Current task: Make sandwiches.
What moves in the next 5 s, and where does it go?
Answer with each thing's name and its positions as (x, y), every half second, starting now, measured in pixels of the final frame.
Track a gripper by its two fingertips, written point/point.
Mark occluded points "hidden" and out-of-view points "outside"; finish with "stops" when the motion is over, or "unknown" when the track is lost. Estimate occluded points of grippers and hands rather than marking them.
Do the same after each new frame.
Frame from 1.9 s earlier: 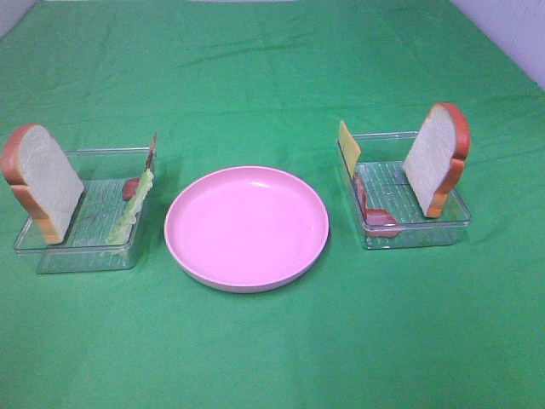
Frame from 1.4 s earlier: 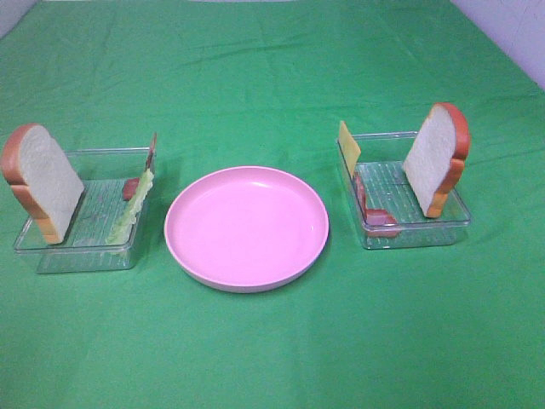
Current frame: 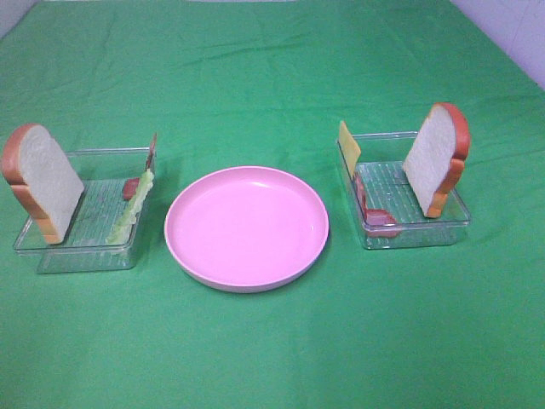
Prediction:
white bread slice: (43, 182) (43, 182) (43, 182) (43, 182) (43, 182) (43, 179) (43, 165) (29, 57) (161, 89) (240, 159) (264, 196)
left gripper: outside outside outside outside outside (14, 172)/(39, 166) (12, 157)/(37, 150) outside (161, 96)/(181, 84) (211, 154)/(229, 144) (240, 189)/(258, 180)

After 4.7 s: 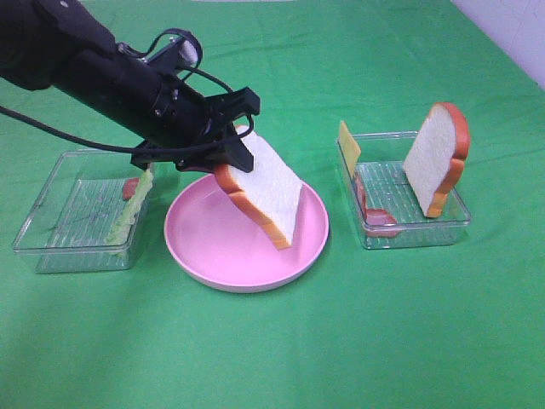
white bread slice: (258, 186) (266, 200) (256, 212) (247, 224) (244, 228) stops
lettuce leaf: (130, 212) (130, 212) (130, 212) (130, 212) (130, 212) (130, 212) (130, 212) (129, 212) (129, 211) (171, 193) (261, 169)
left gripper: (233, 180)/(251, 171) (241, 191)/(260, 183) (209, 175)/(247, 169) (178, 158)/(235, 154) (123, 144)/(191, 147) (93, 160)/(163, 171) (101, 200)/(167, 212) (119, 206)/(153, 212) (130, 205)/(143, 208) (162, 183)/(170, 185) (244, 158)/(251, 157)

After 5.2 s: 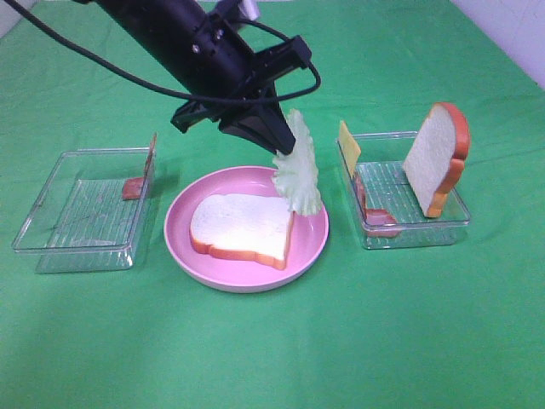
lettuce leaf: (297, 164) (266, 214) (254, 215) (246, 223) (238, 226) stops
left gripper: (284, 154)/(290, 152) (244, 202)/(252, 203) (227, 204)/(235, 204) (212, 202)/(232, 203) (192, 173)/(244, 175) (137, 107)/(198, 116) (108, 128)/(168, 136) (115, 152)/(168, 159) (124, 149)/(167, 155) (125, 150)/(166, 156) (128, 155)/(159, 160)

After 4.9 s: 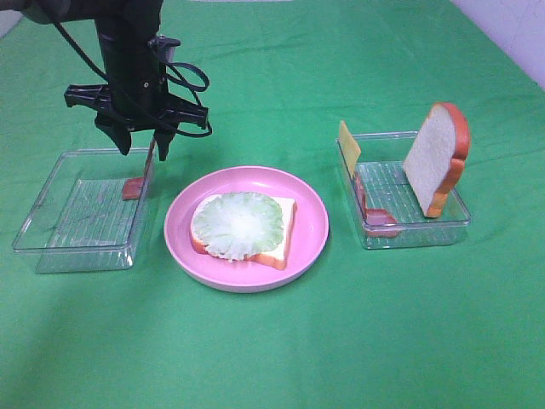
bacon strip: (142, 172) (140, 172) (155, 148) (191, 154) (238, 187) (252, 207) (245, 210) (238, 216) stops
left gripper: (125, 155)/(163, 160) (136, 156)/(149, 158) (153, 128)/(159, 128) (182, 131)/(188, 131) (217, 164)/(224, 164) (222, 184)/(228, 184) (210, 183)/(236, 185) (179, 143)/(244, 150) (152, 64)/(224, 72) outside outside

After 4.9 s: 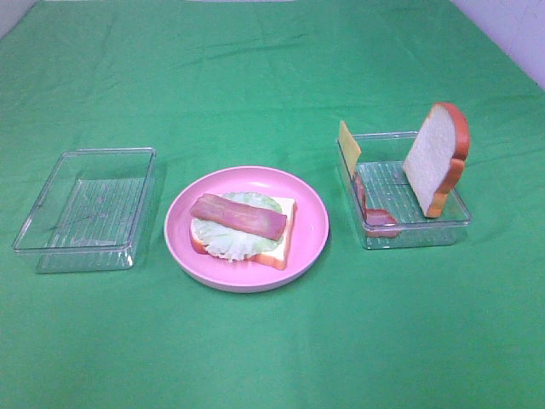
bacon strip: (372, 210) (372, 210) (372, 210) (372, 210) (372, 210) (372, 210) (372, 210) (372, 210) (373, 210) (374, 204) (377, 178)
right gripper: outside outside outside outside outside outside outside (346, 176)/(392, 178) (350, 189)/(384, 190) (360, 183)/(376, 183) (369, 156)/(380, 157)

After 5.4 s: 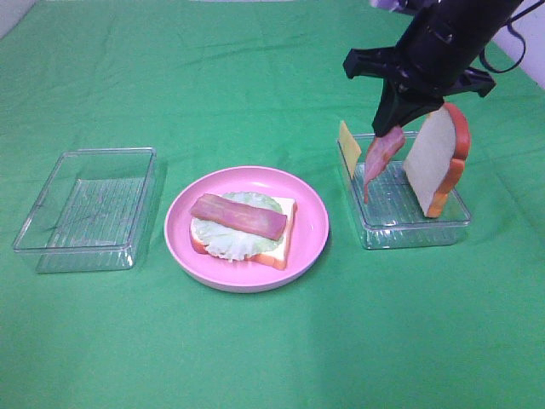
bacon strip: (380, 158) (287, 149) (202, 159) (191, 188) (214, 197) (227, 203) (229, 210) stops
right gripper: (376, 135)/(383, 135) (281, 123)/(287, 124) (194, 131)/(200, 132) (190, 162)/(197, 163) (226, 175)/(233, 176) (251, 180)/(272, 182) (258, 166)/(310, 168) (300, 139)/(349, 137) (332, 122)/(375, 118) (336, 137)/(365, 133) (339, 152)/(355, 147)

